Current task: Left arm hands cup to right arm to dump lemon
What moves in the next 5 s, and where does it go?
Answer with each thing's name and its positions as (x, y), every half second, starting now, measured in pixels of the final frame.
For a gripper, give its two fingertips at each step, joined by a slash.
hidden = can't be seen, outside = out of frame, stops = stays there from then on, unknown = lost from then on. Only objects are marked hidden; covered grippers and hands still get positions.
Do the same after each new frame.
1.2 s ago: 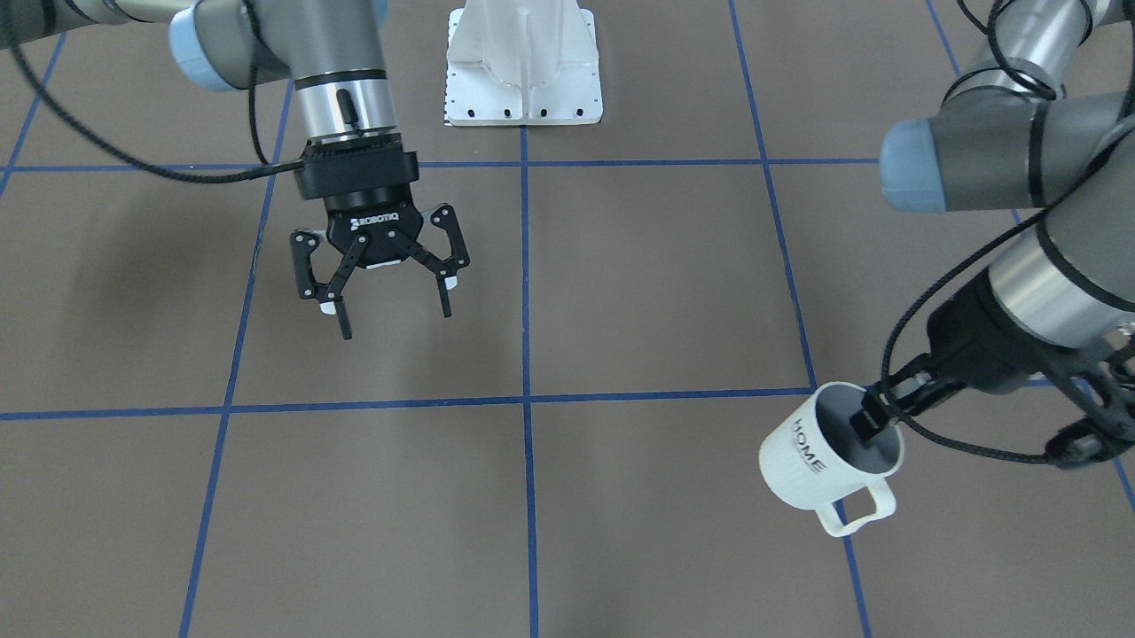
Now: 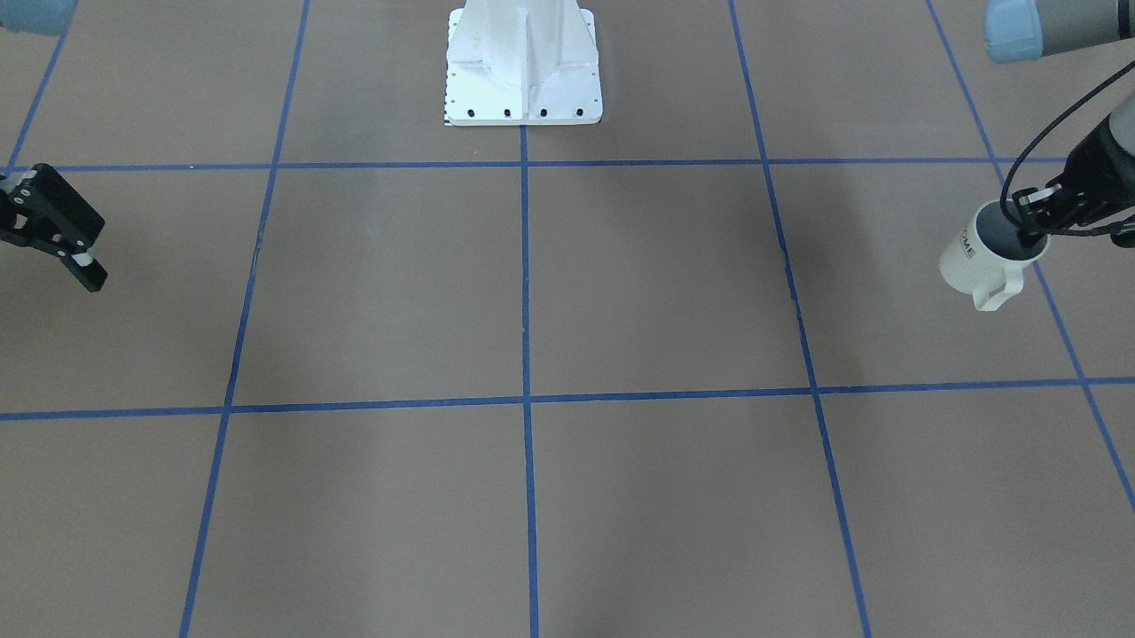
white mug: (991, 253) (940, 248) (907, 248) stops
robot's left gripper: (1026, 242)/(1023, 242) (947, 232)/(944, 232) (938, 236)/(933, 236) (960, 244)/(919, 248) (1055, 260)/(984, 260) outside/(1125, 261) outside outside outside stops
robot's right gripper: (102, 285)/(1, 301) (31, 231)/outside (3, 214)/outside outside outside outside outside outside outside outside outside

